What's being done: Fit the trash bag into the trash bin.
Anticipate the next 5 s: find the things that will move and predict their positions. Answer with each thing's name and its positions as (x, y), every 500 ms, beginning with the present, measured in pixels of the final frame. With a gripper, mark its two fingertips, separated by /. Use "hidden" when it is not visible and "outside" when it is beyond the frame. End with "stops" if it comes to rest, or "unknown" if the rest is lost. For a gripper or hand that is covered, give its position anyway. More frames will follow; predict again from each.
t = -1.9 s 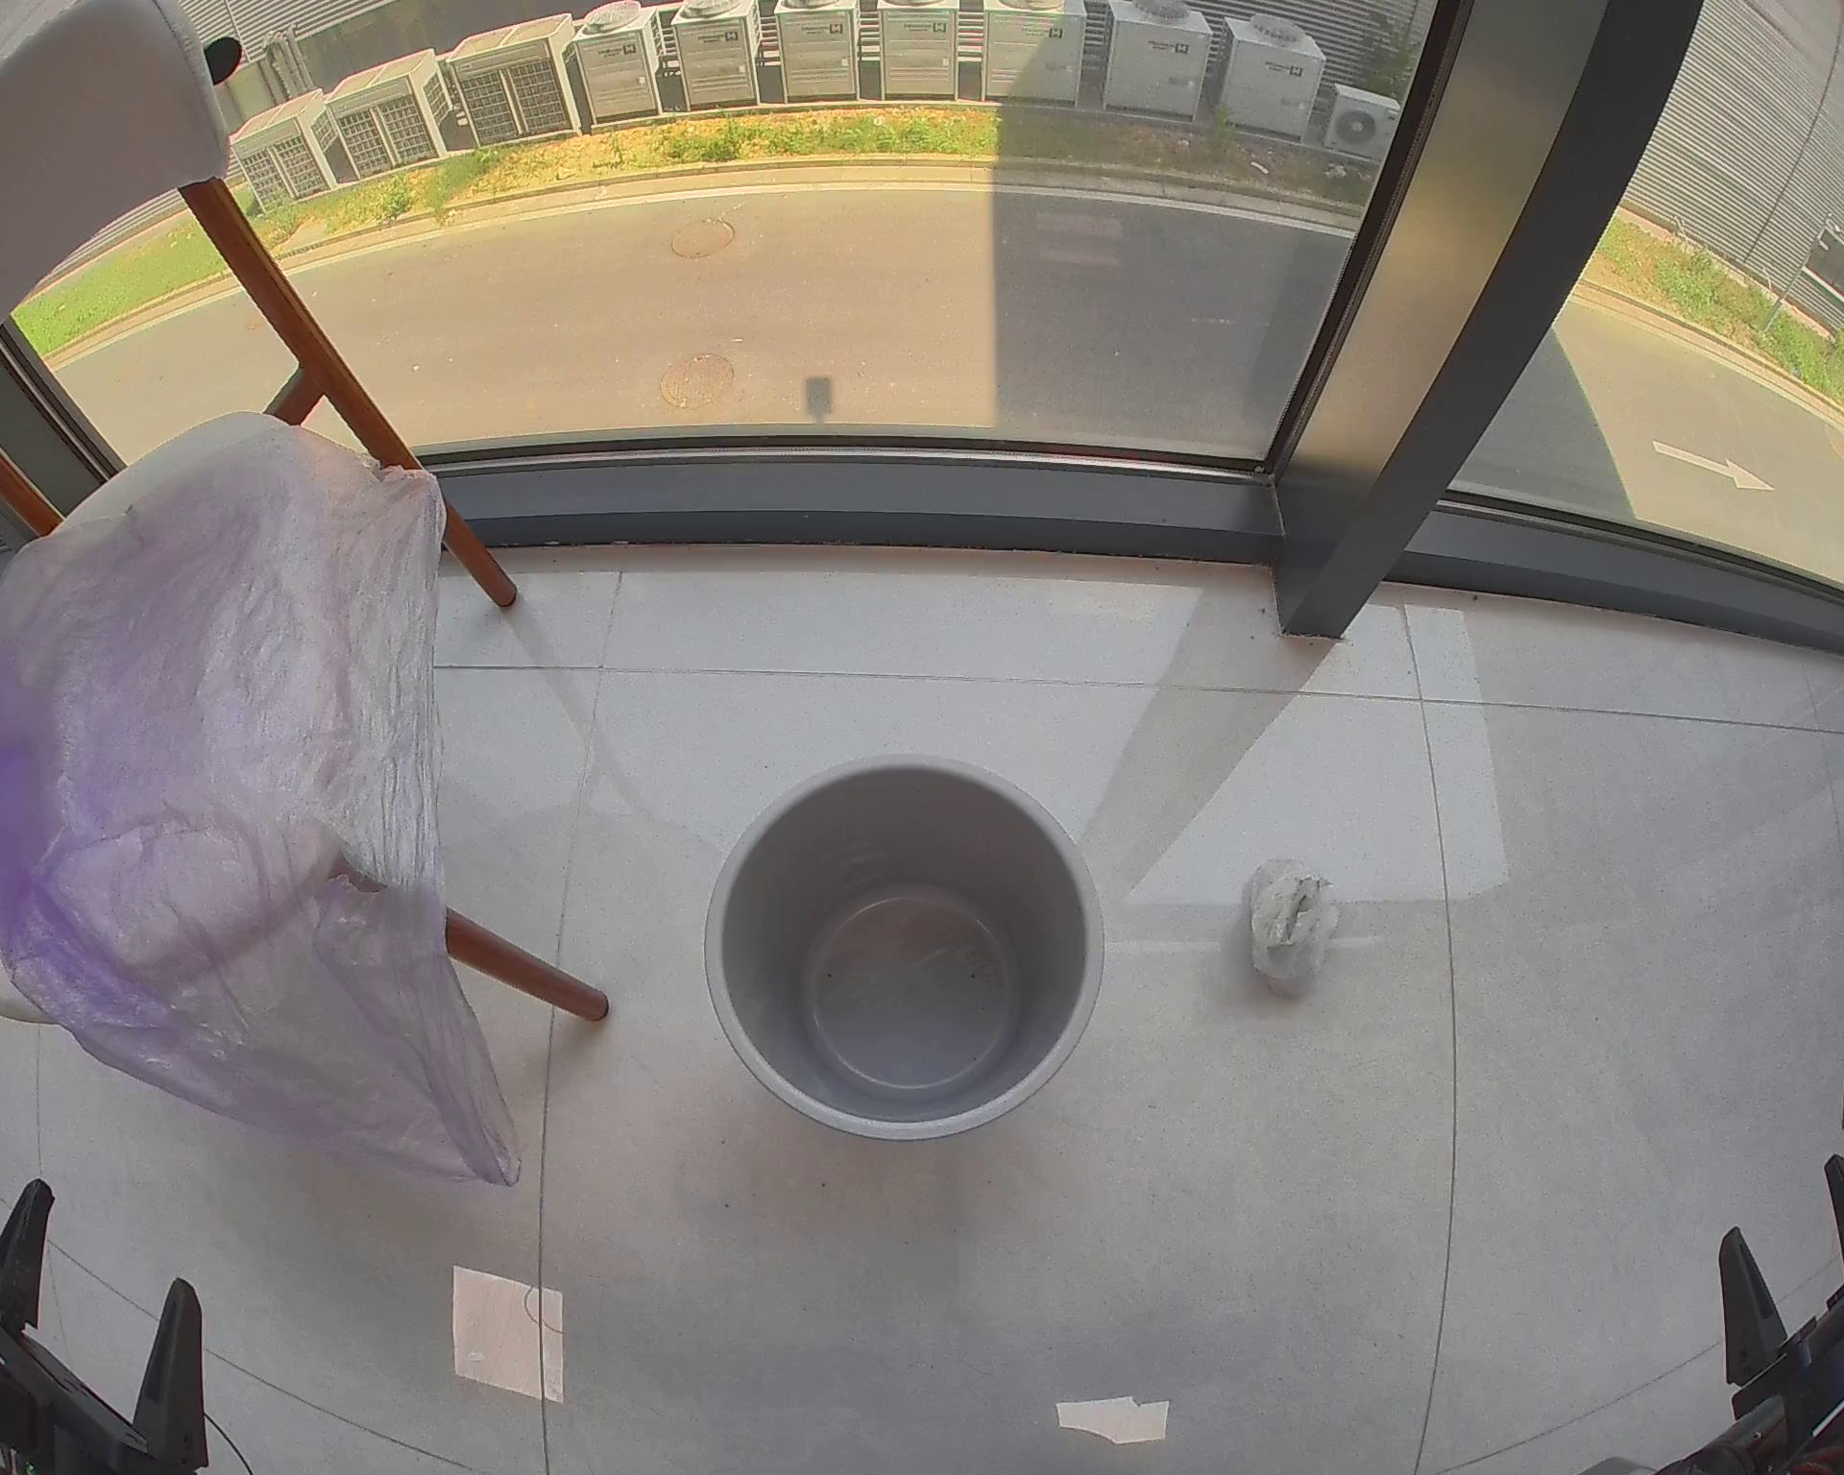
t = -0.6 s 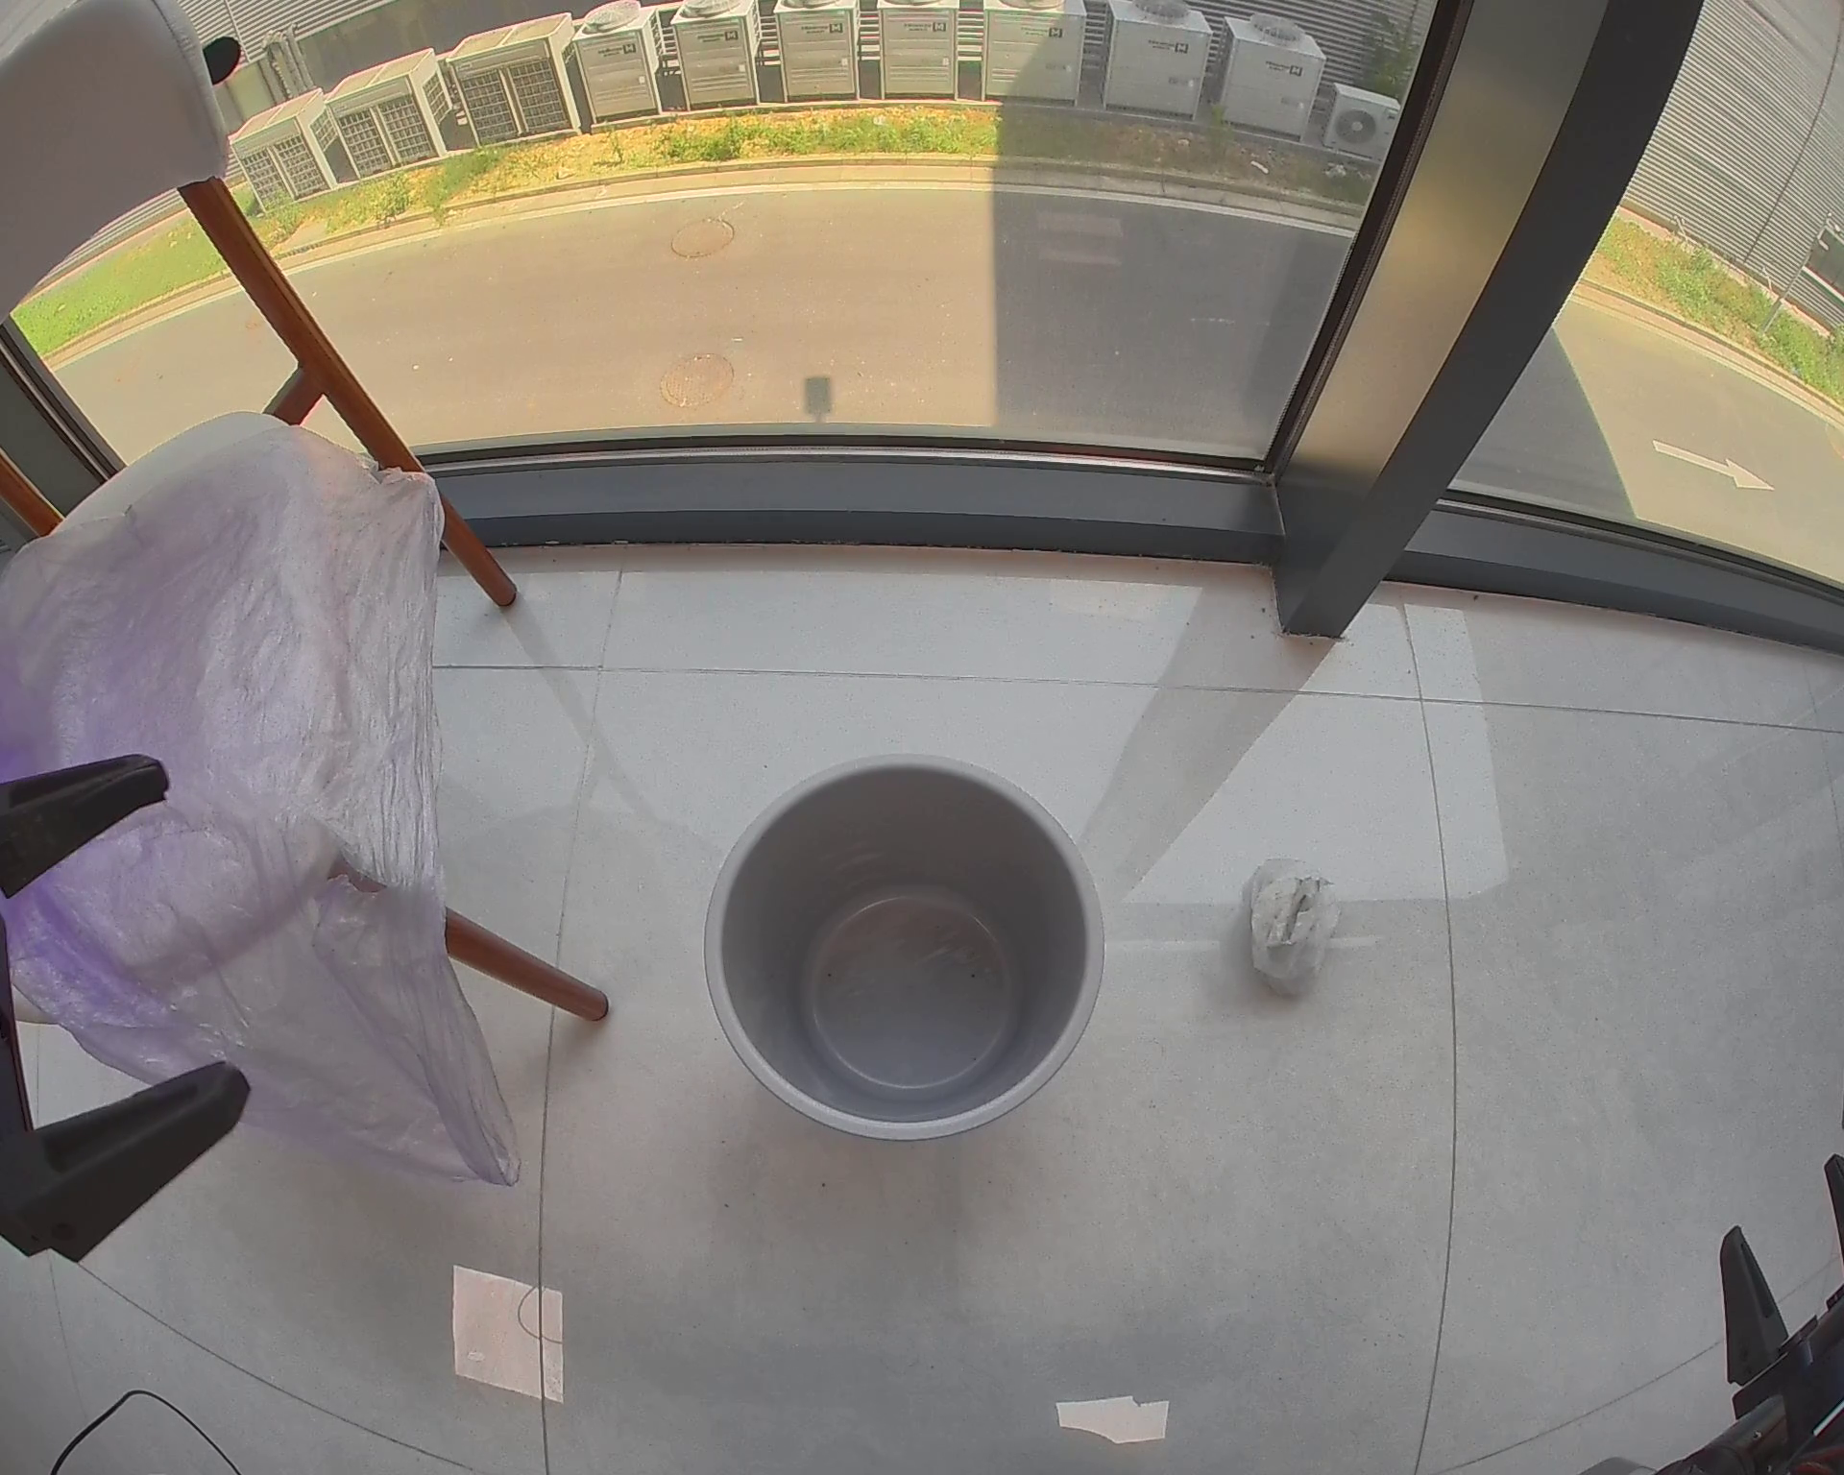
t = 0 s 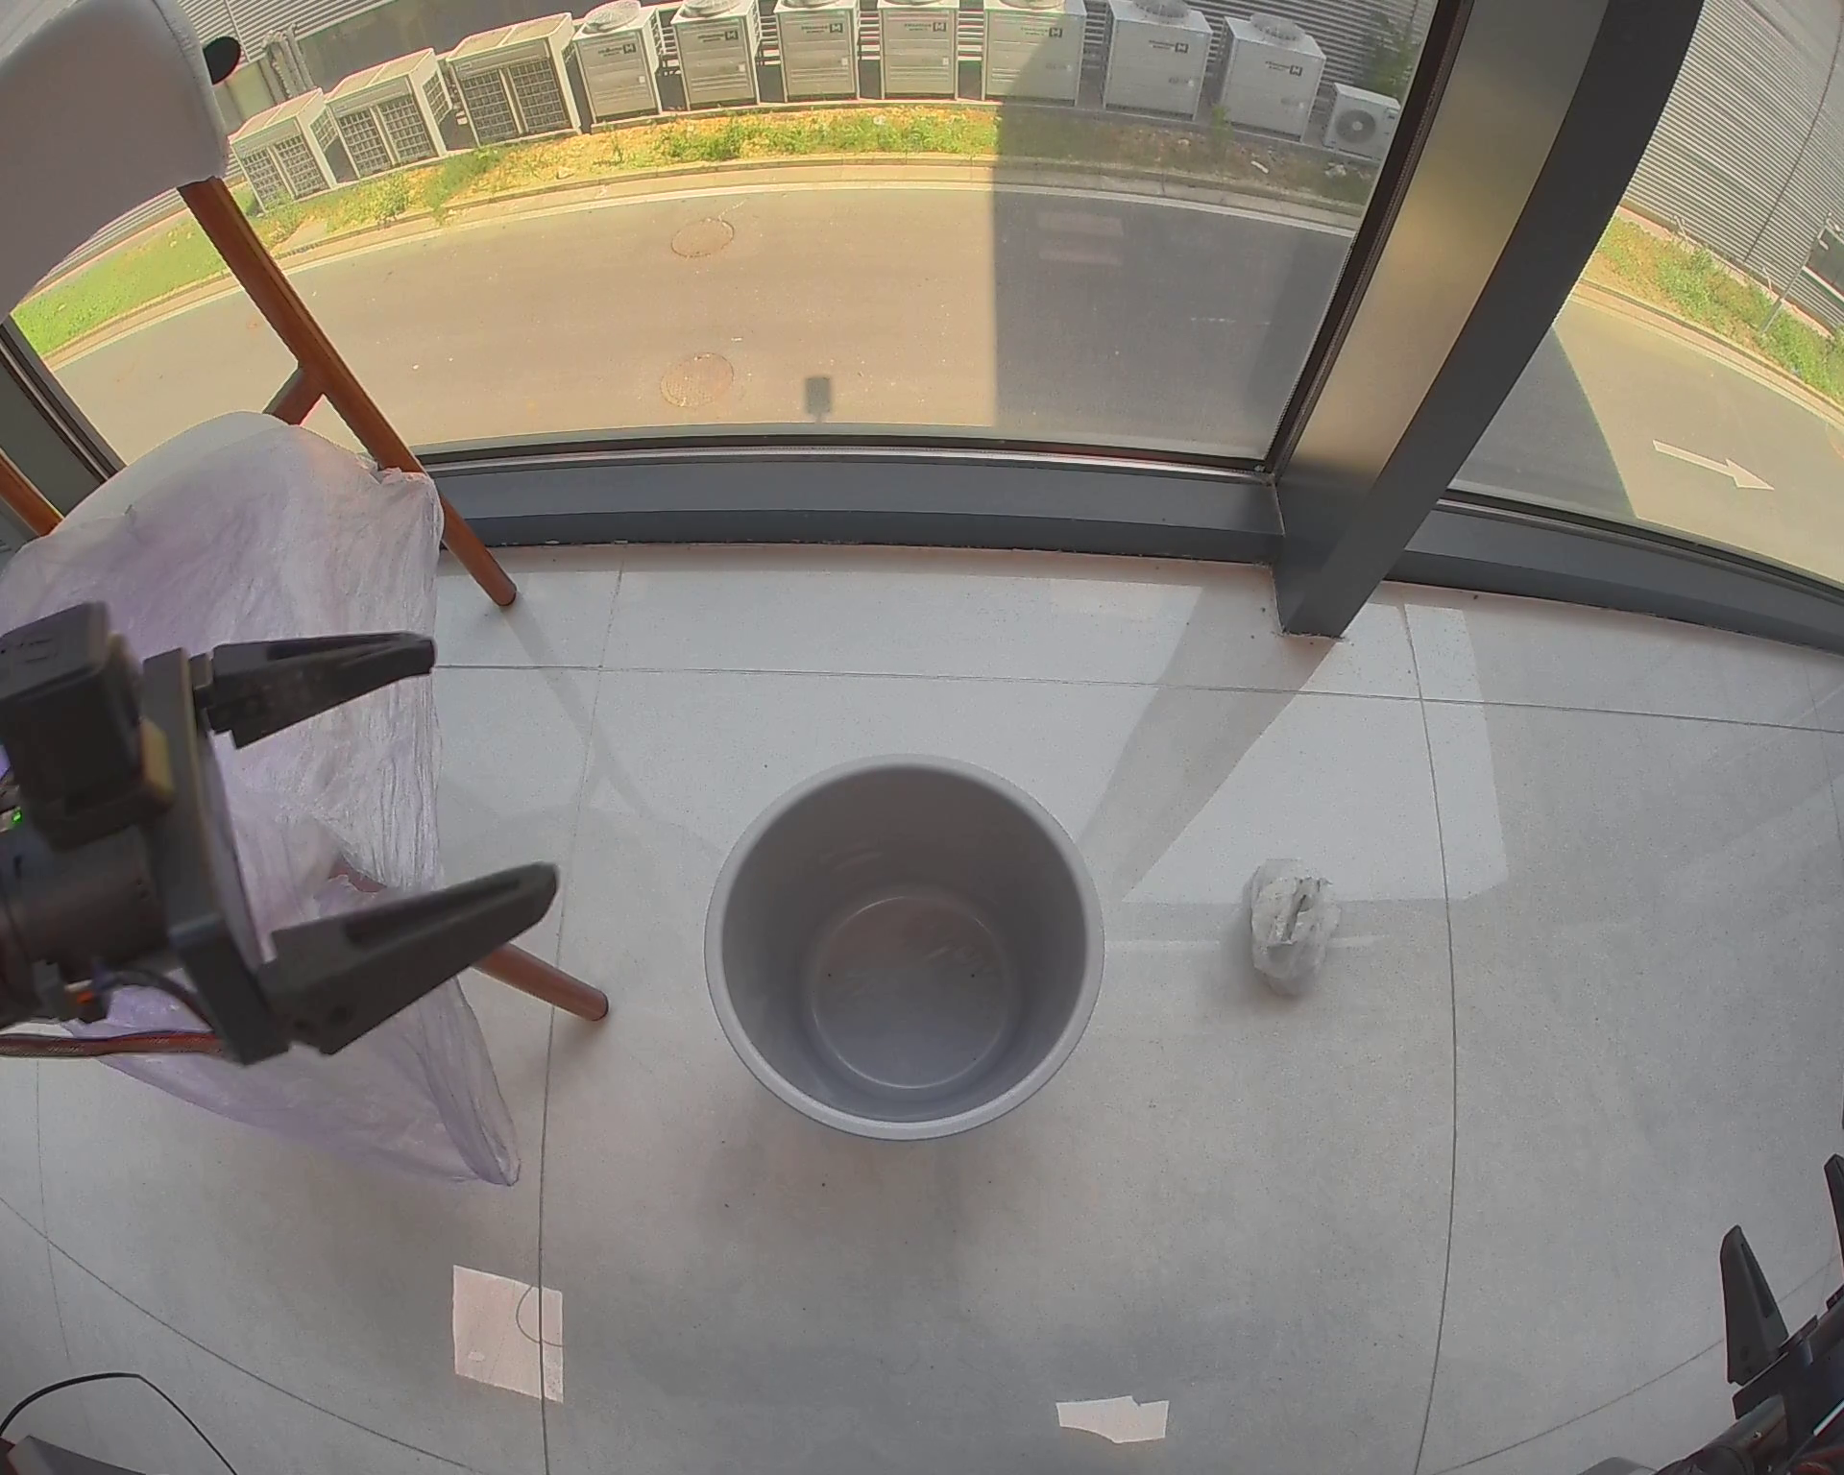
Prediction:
purple translucent trash bag: (242, 801) (242, 801) (242, 801) (242, 801) (242, 801) (242, 801) (242, 800) (244, 789) (257, 778) (293, 792) (344, 805)
robot's left gripper: (427, 666)/(535, 889) (510, 688)/(715, 828) (381, 593)/(547, 780) (460, 631)/(581, 816) (427, 669)/(525, 837) (400, 678)/(494, 838) (353, 675)/(446, 829) (370, 741)/(375, 749) (386, 631)/(392, 638) (331, 680)/(341, 686) (261, 686)/(268, 687)

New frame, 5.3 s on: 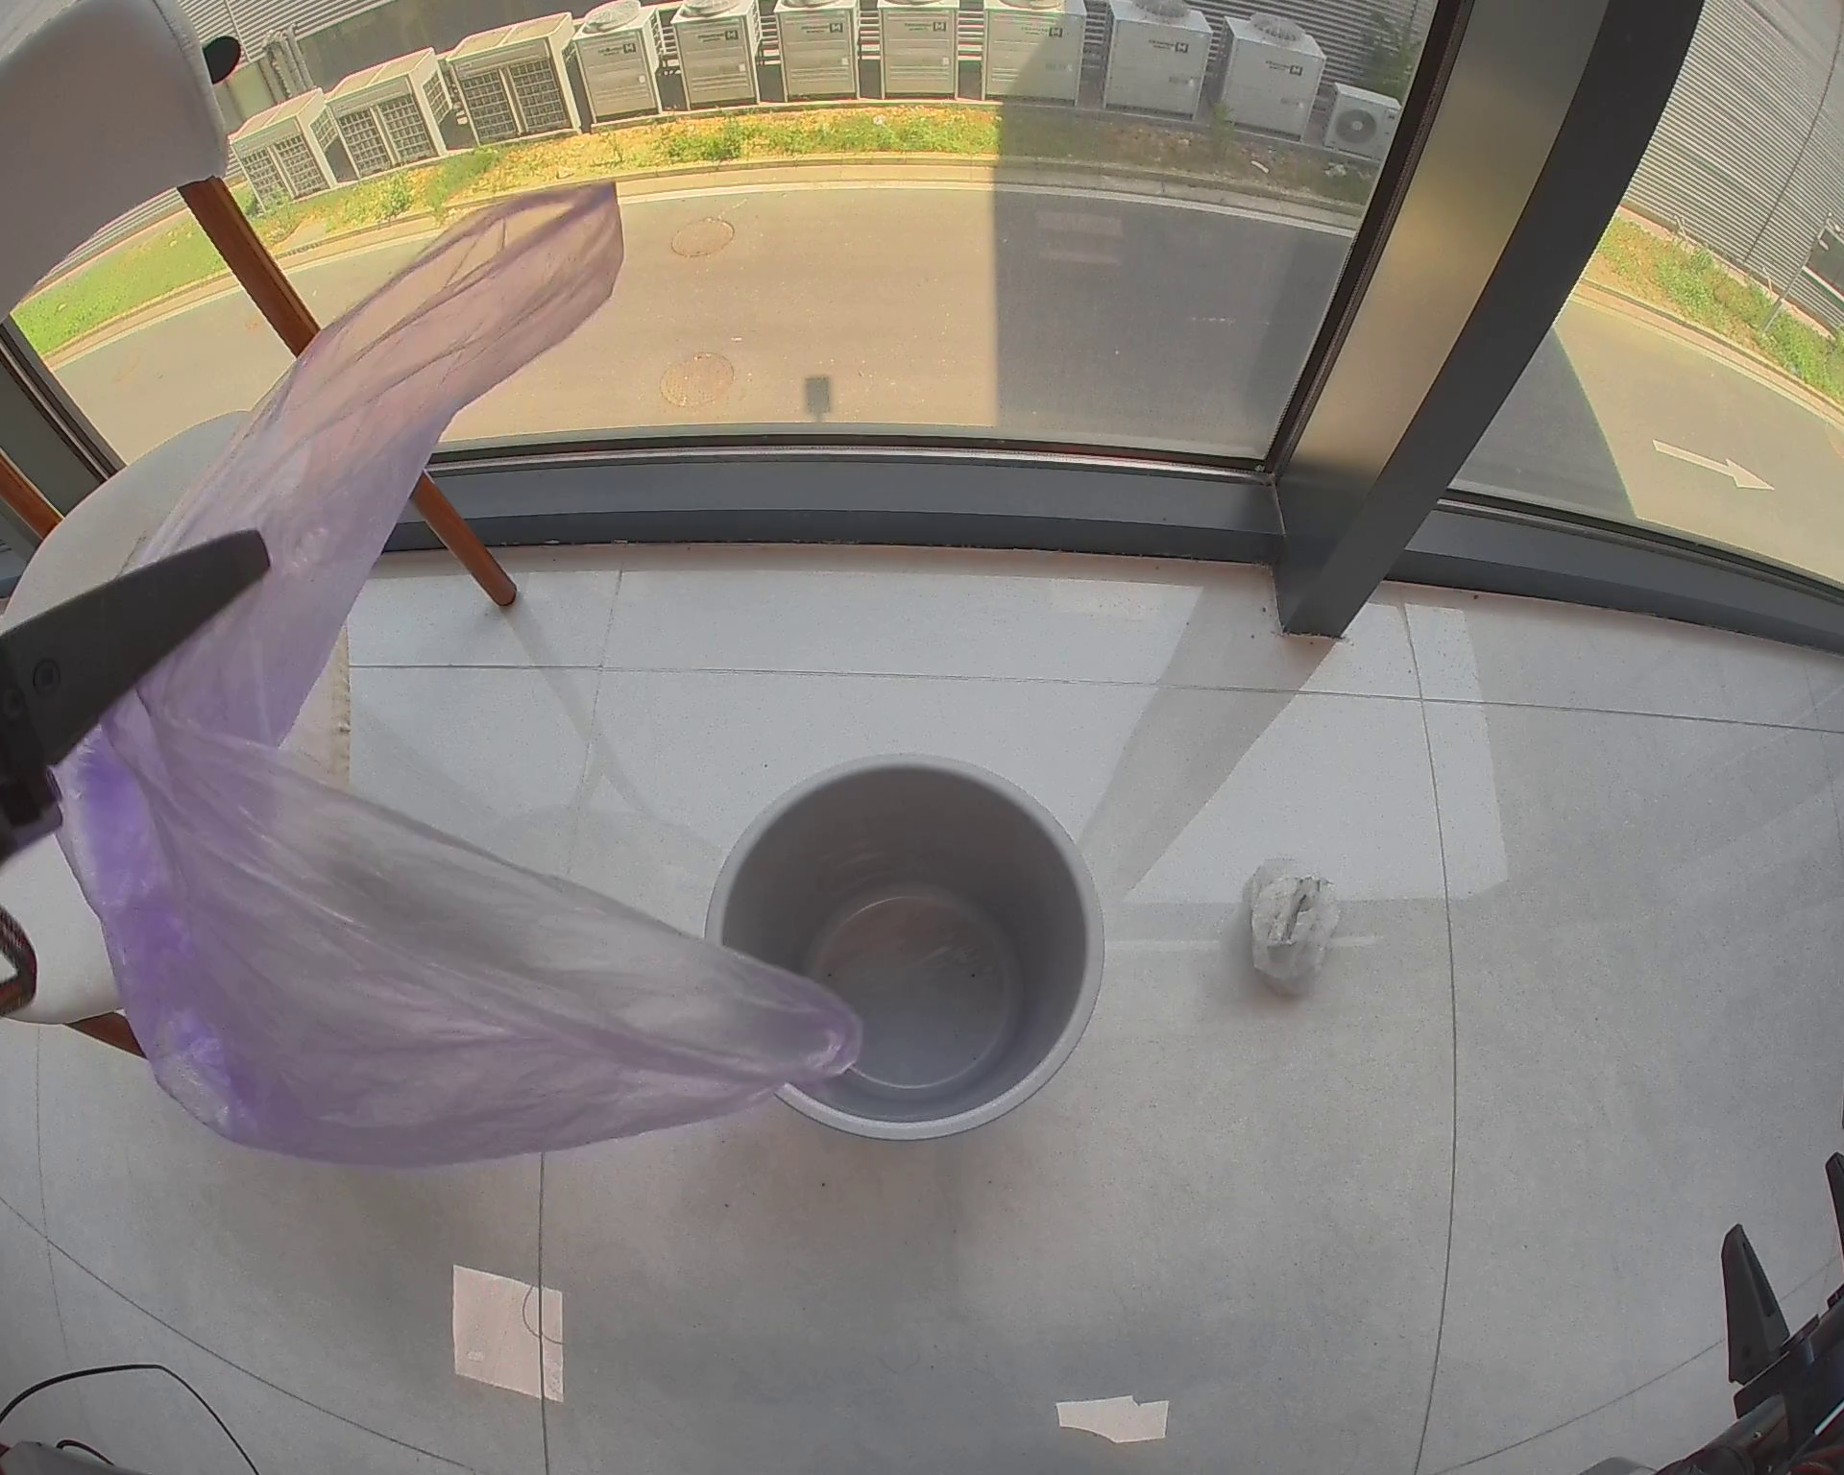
purple translucent trash bag: (375, 812) (541, 848) (708, 884) (844, 915) (861, 925) (839, 949) (763, 996) (732, 1000) (732, 976) (757, 982) (758, 997)
robot's left gripper: (256, 560)/(259, 555) (333, 668)/(330, 662) (570, 646)/(571, 637) (916, 717)/(929, 715) (850, 755)/(862, 755) (635, 708)/(643, 708) (575, 762)/(583, 764) (589, 686)/(596, 690) (767, 800)/(775, 805) (807, 838)/(815, 845) (747, 902)/(754, 910)
robot's right gripper: (1739, 1229)/(1833, 1166) (1739, 1228)/(1833, 1166) (1740, 1228)/(1833, 1166) (1740, 1228)/(1833, 1166) (1739, 1228)/(1833, 1166) (1739, 1228)/(1833, 1166) (1739, 1228)/(1833, 1166) (1739, 1228)/(1833, 1166) (1737, 1230)/(1833, 1166) (1789, 1187)/outside (1658, 1148)/(1724, 1070)

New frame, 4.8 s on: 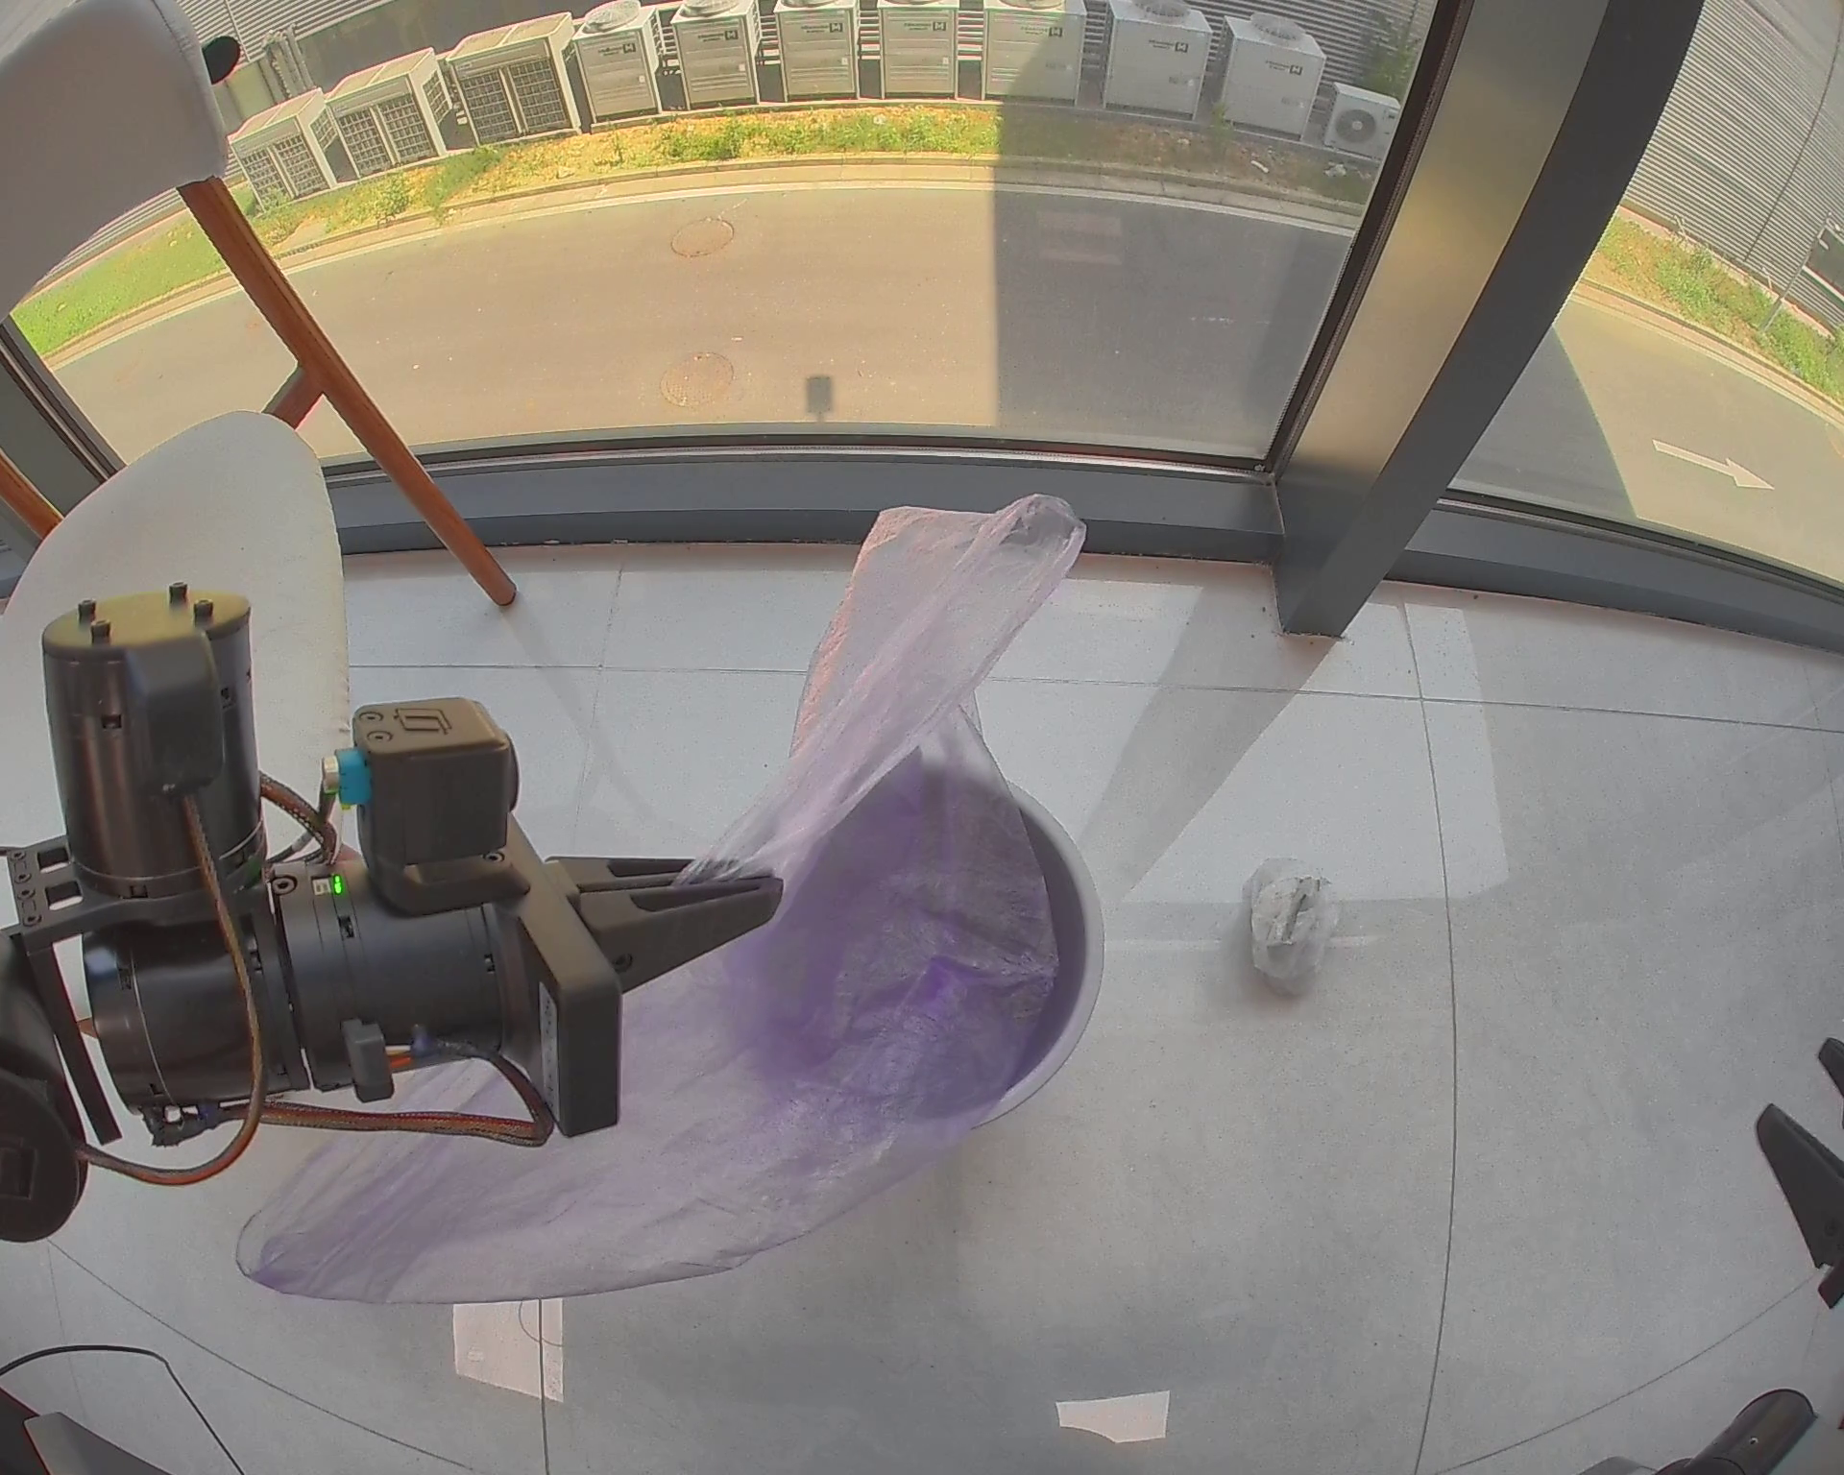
purple translucent trash bag: (761, 991) (755, 1005) (752, 1005) (755, 1003) (750, 999) (733, 1009) (741, 1005) (760, 979) (784, 974) (796, 958) (808, 943)
robot's left gripper: (769, 885)/(777, 893) (727, 911)/(735, 919) (707, 923)/(715, 932) (703, 925)/(711, 933) (716, 877)/(724, 884) (789, 758)/(797, 764) (854, 729)/(862, 734) (896, 684)/(904, 689) (914, 686)/(922, 690) stops
robot's right gripper: (1776, 1113)/(1835, 1054) (1458, 1188)/(1476, 1165) (1107, 1058)/(1112, 1054) (975, 915)/(981, 912) (902, 858)/(908, 856) (873, 843)/(879, 842) (993, 865)/(999, 863) (1086, 1092)/(1092, 1088) (846, 1285)/(851, 1279) (722, 1153)/(727, 1148) (832, 928)/(837, 926)

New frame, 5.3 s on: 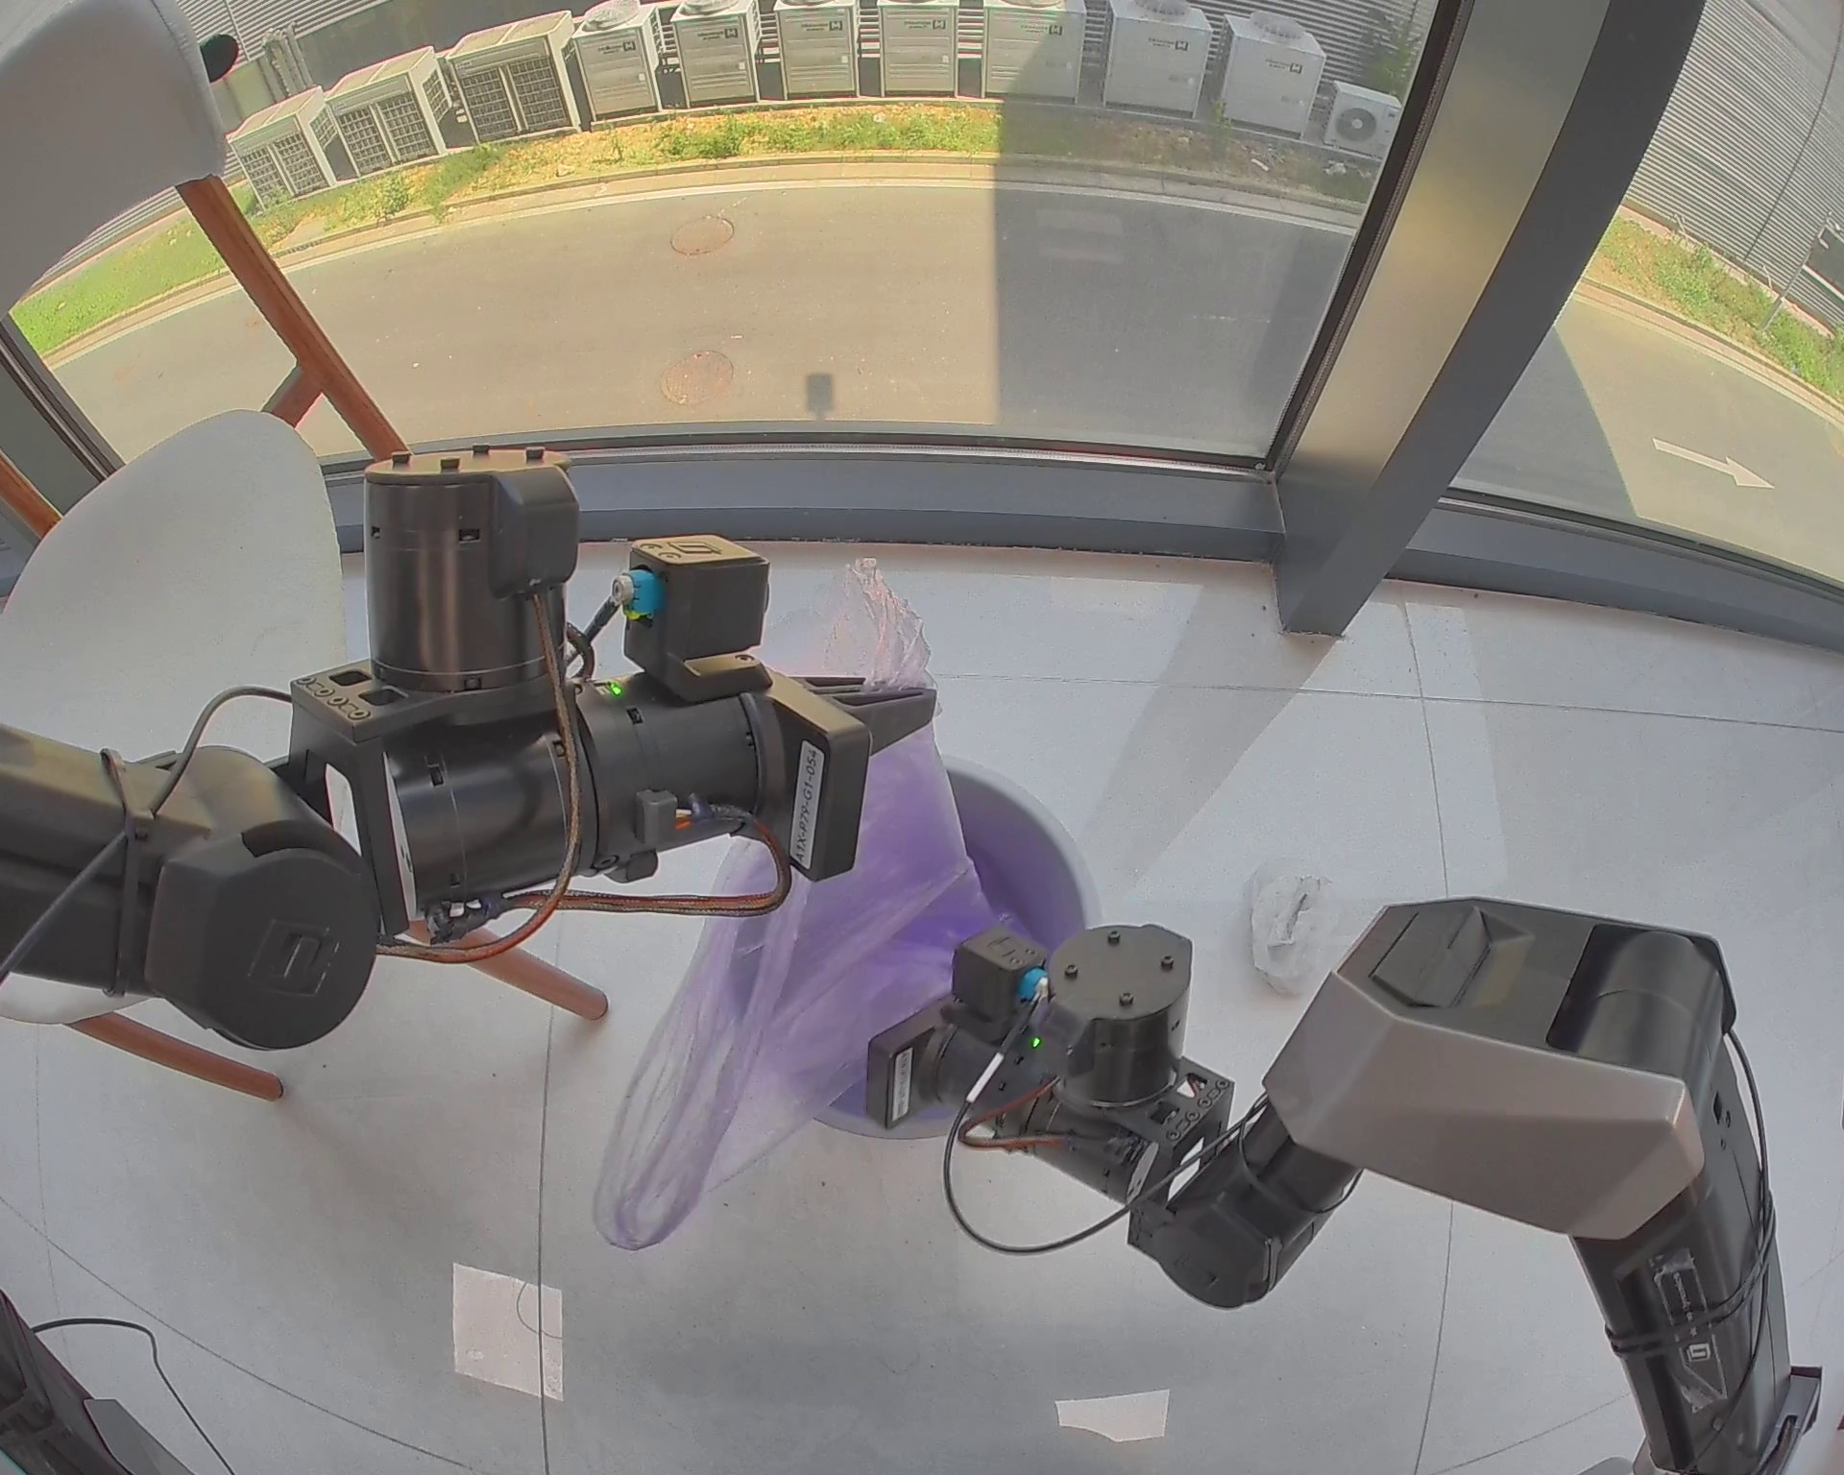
purple translucent trash bag: (815, 933) (831, 954) (847, 974) (875, 987) (902, 1000) (901, 998) (897, 992) (905, 996) stops
robot's left gripper: (917, 701)/(926, 705) (912, 753)/(920, 758) (984, 1007)/(991, 1015) (946, 1219)/(951, 1228) (924, 1205)/(930, 1214) (910, 1182)/(915, 1191) (915, 1172)/(921, 1182) stops
robot's right gripper: (842, 963)/(848, 961) (814, 1204)/(820, 1200) (1101, 1126)/(1106, 1124) (1222, 888)/(1233, 887) (1194, 1014)/(1290, 1053) (1111, 1016)/(1213, 1050) (1017, 918)/(1119, 981) (1071, 918)/(1169, 983) (1114, 968)/(1200, 1013) (1119, 1082)/(1194, 1116) (1073, 1017)/(1146, 1061)

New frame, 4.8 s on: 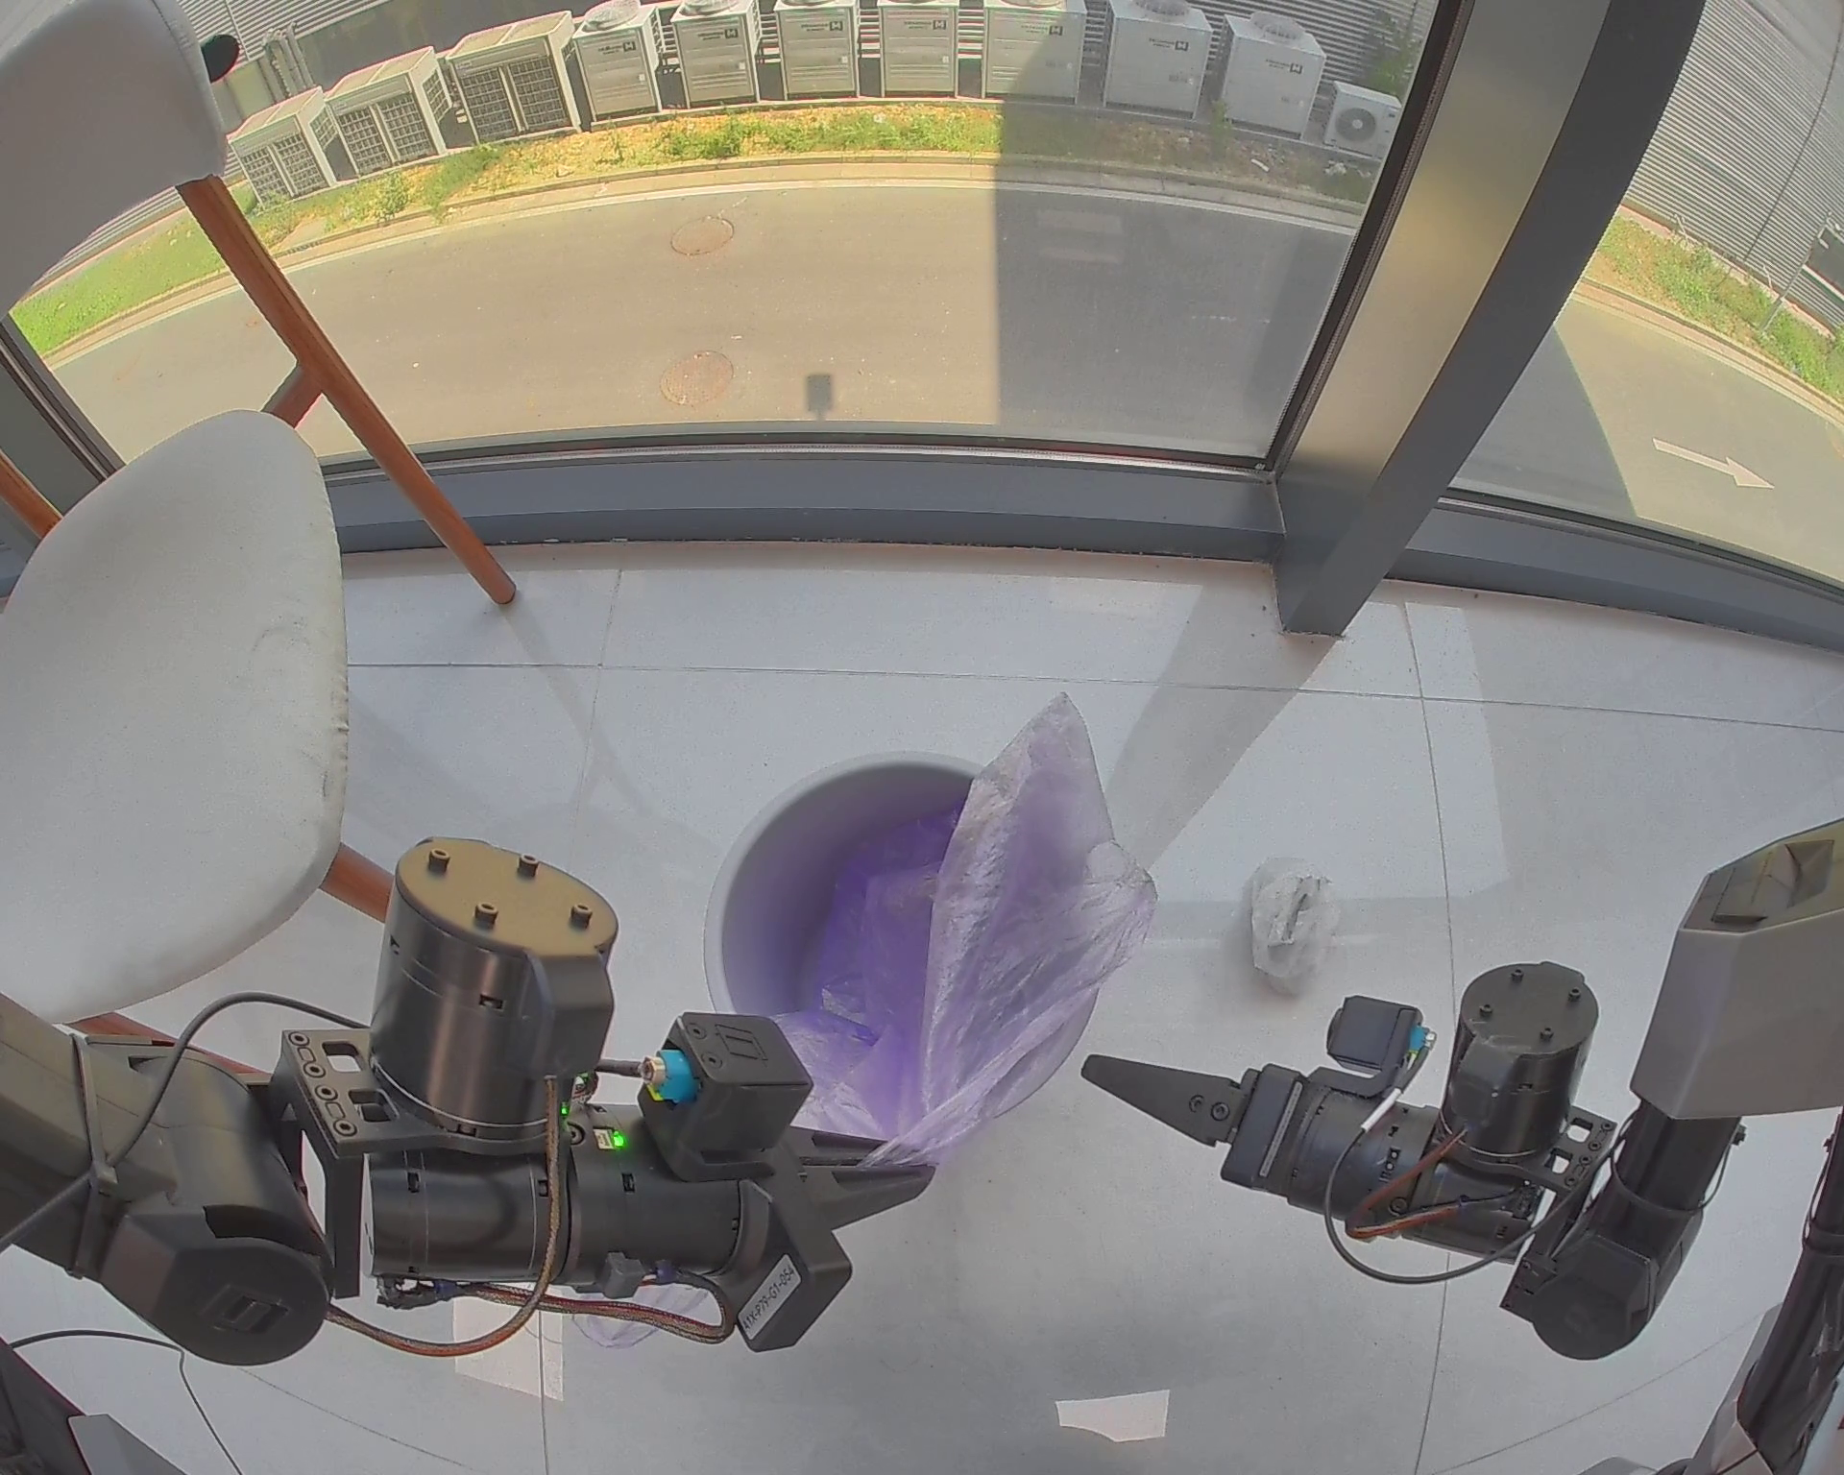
purple translucent trash bag: (916, 1000) (911, 1000) (905, 997) (908, 994) (899, 991) (892, 988) (892, 988) (895, 988) (896, 959) (920, 929) (936, 926)
robot's left gripper: (918, 1168)/(924, 1177) (916, 1173)/(922, 1181) (917, 1171)/(923, 1180) (919, 1163)/(925, 1172) (918, 1150)/(924, 1158) (916, 1154)/(923, 1163) (917, 1156)/(924, 1164) (966, 1049)/(974, 1056) (973, 966)/(981, 972) (867, 850)/(1027, 921) (704, 989)/(853, 1065)
robot's right gripper: (1096, 1069)/(1170, 1103) (1070, 994)/(1139, 1043) (1077, 952)/(1140, 1007) (1076, 949)/(1141, 1004) (1047, 932)/(1113, 986) (1002, 916)/(1069, 970) (1015, 946)/(1018, 949) (1064, 883)/(1067, 885) (1083, 764)/(1087, 766) (1103, 618)/(1107, 619) (1111, 629)/(1115, 631)

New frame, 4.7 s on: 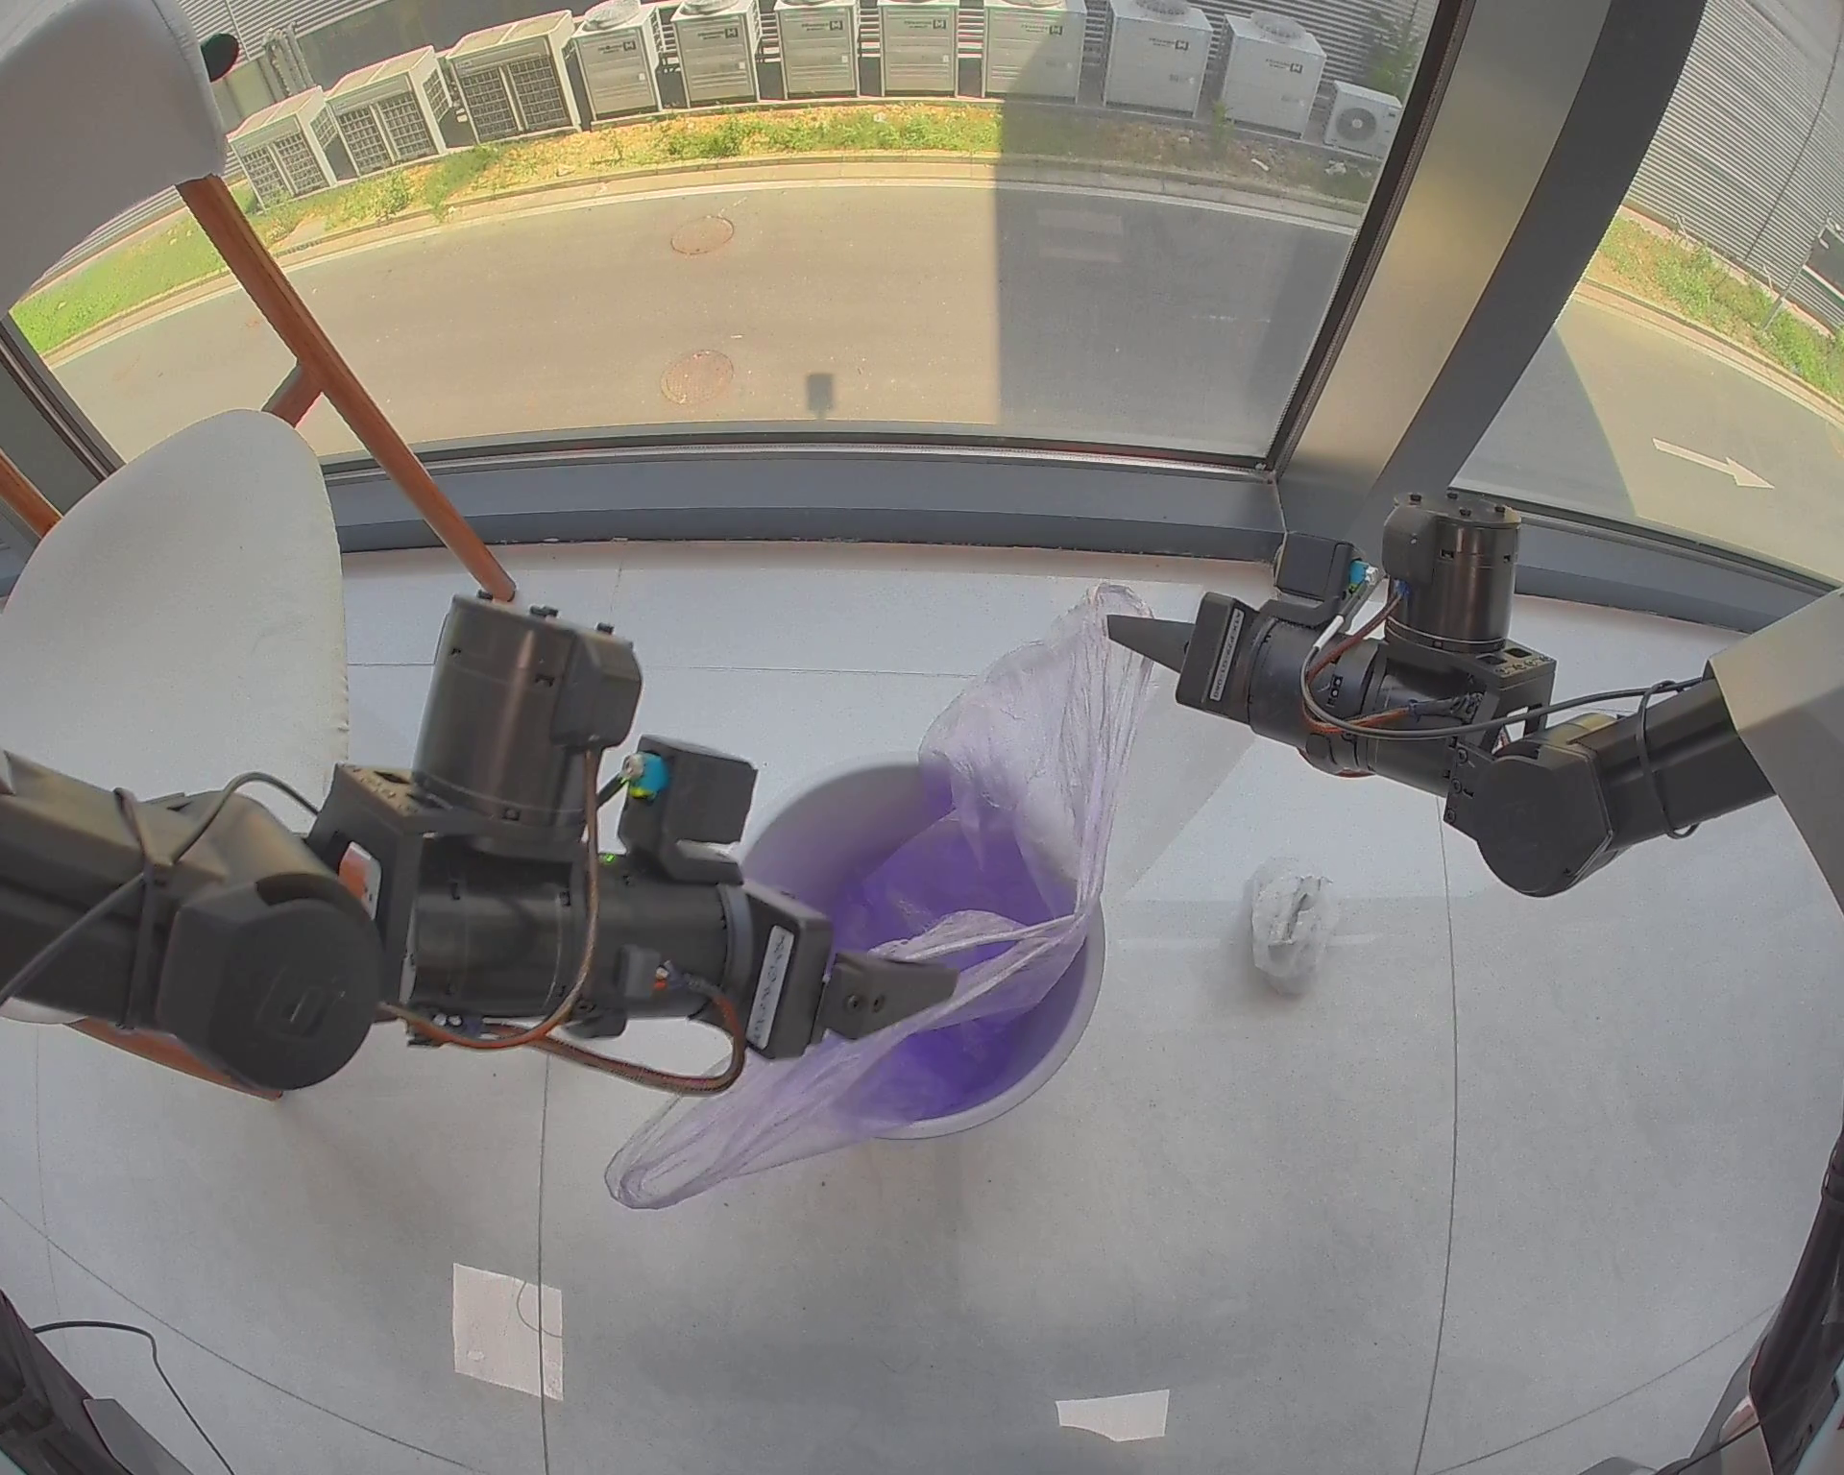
purple translucent trash bag: (936, 922) (936, 928) (937, 932) (941, 929) (944, 935) (947, 939) (925, 910) (899, 876) (895, 852) (906, 835) (920, 851)
robot's left gripper: (800, 902)/(956, 973) (686, 977)/(833, 1053) (758, 1031)/(765, 1035) (769, 1020)/(776, 1024) (713, 995)/(847, 1078) (789, 1039)/(795, 1043) (664, 883)/(671, 883) (641, 768)/(649, 768) (634, 756)/(641, 756) (602, 753)/(609, 752) (609, 802)/(616, 801)
robot's right gripper: (1109, 622)/(1113, 623) (1111, 634)/(1115, 636) (1105, 634)/(1109, 636) (1105, 636)/(1109, 637) (1098, 652)/(1103, 654) (1098, 658)/(1103, 660) (1154, 736)/(1157, 736) (1157, 650)/(1161, 651) (1199, 630)/(1203, 630) (1224, 651)/(1227, 651) (1227, 705)/(1231, 705)

